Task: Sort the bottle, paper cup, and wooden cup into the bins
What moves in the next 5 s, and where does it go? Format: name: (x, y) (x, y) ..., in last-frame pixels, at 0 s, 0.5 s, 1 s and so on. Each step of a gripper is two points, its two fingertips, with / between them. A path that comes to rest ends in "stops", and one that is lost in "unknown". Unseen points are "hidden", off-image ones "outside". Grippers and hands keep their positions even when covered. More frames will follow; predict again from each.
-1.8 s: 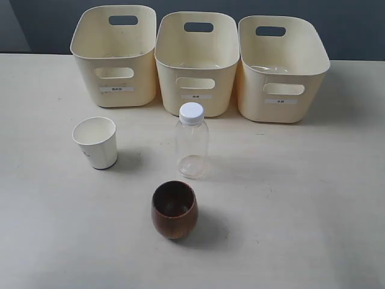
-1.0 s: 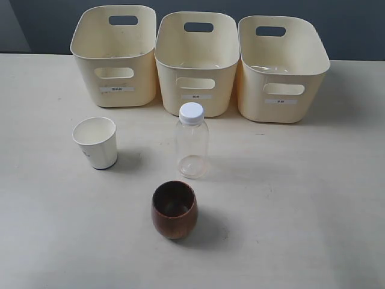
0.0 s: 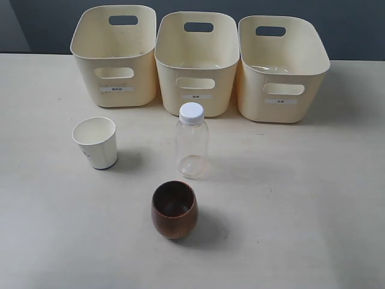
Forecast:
black robot gripper: outside outside outside (250, 120)/(233, 48) (221, 182)/(193, 131) (205, 209)/(182, 171) (196, 220)/(179, 193) (193, 224)/(175, 209) (189, 225)/(171, 218) (189, 226)/(170, 220) (186, 230)/(170, 227)

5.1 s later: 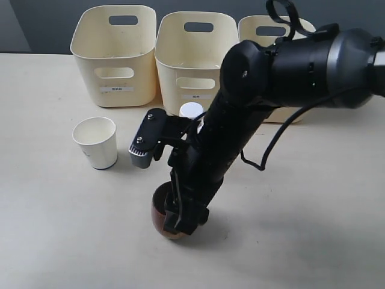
brown wooden cup: (174, 210) (177, 207) (179, 201) (180, 198) (180, 198) (180, 198) (173, 183) (162, 134) (191, 57) (256, 4) (297, 13)
black robot gripper: (185, 231)/(170, 229) (184, 235)/(172, 230) (185, 238)/(175, 224) (186, 239)/(177, 220) (186, 239)/(177, 220) (187, 239)/(177, 221) (186, 229)/(171, 207) (191, 197)/(161, 159) (200, 133)/(182, 83) (225, 70)/(237, 23) (256, 55)/(278, 26)

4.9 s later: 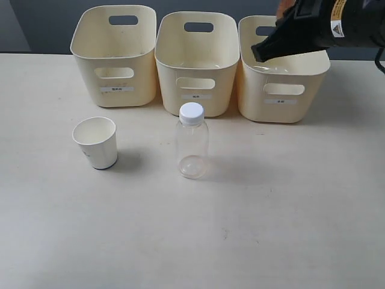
brown wooden cup: (297, 11) (297, 22) (296, 34) (293, 47) (279, 62) (274, 66) (260, 71) (258, 68) (256, 65) stops
black robot gripper: (256, 55)/(278, 25) (255, 52)/(278, 30) (255, 49)/(277, 36) (253, 50)/(274, 44) (242, 61)/(263, 62) (241, 63)/(261, 67) (241, 59)/(259, 67) (232, 40)/(246, 47) (195, 49)/(201, 41) (168, 87)/(162, 59) (171, 102)/(162, 78)

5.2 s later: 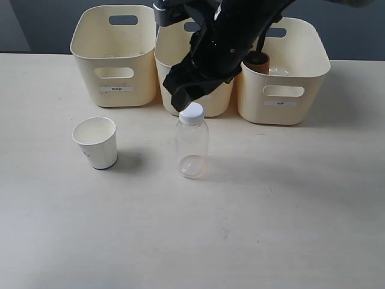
clear plastic bottle with white cap: (192, 141) (192, 141) (192, 141) (192, 141) (192, 141) (196, 135) (169, 93) (112, 37) (106, 19) (114, 26) (112, 36)
black robot gripper: (177, 107)/(167, 85) (173, 115)/(165, 90) (174, 119)/(165, 96) (174, 126)/(165, 102) (182, 127)/(168, 108) (187, 121)/(172, 108) (159, 80)/(171, 74) (101, 42)/(130, 34) (92, 36)/(112, 23) (96, 49)/(105, 26) (102, 64)/(109, 40)

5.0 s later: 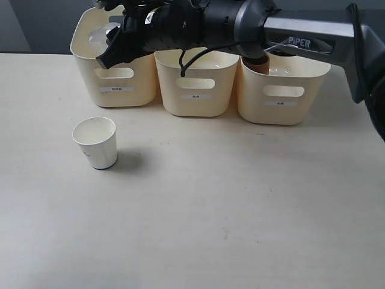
clear plastic bottle with white cap: (112, 36) (114, 38) (122, 66) (122, 68) hidden hidden hidden hidden hidden hidden hidden
black robot gripper: (102, 64)/(109, 40) (99, 56)/(106, 30) (96, 55)/(100, 28) (87, 80)/(88, 47) (77, 154)/(65, 134) (75, 161)/(63, 142) (85, 166)/(71, 149) (89, 176)/(76, 158) (90, 176)/(77, 157) (95, 166)/(83, 148) (98, 175)/(89, 152)

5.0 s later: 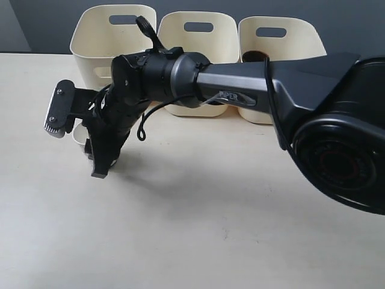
white paper cup: (97, 142) (106, 137) (137, 87) (167, 38) (201, 32) (210, 37) (210, 38) (210, 44) (210, 50) (204, 60) (197, 71)
black robot gripper: (98, 175)/(89, 152) (105, 177)/(97, 146) (124, 122)/(128, 95) (143, 67)/(158, 43) (174, 54)/(191, 33) (181, 59)/(198, 38) (181, 60)/(199, 40) (180, 67)/(197, 45) (179, 76)/(196, 51) (179, 77)/(192, 51) (178, 76)/(189, 51)

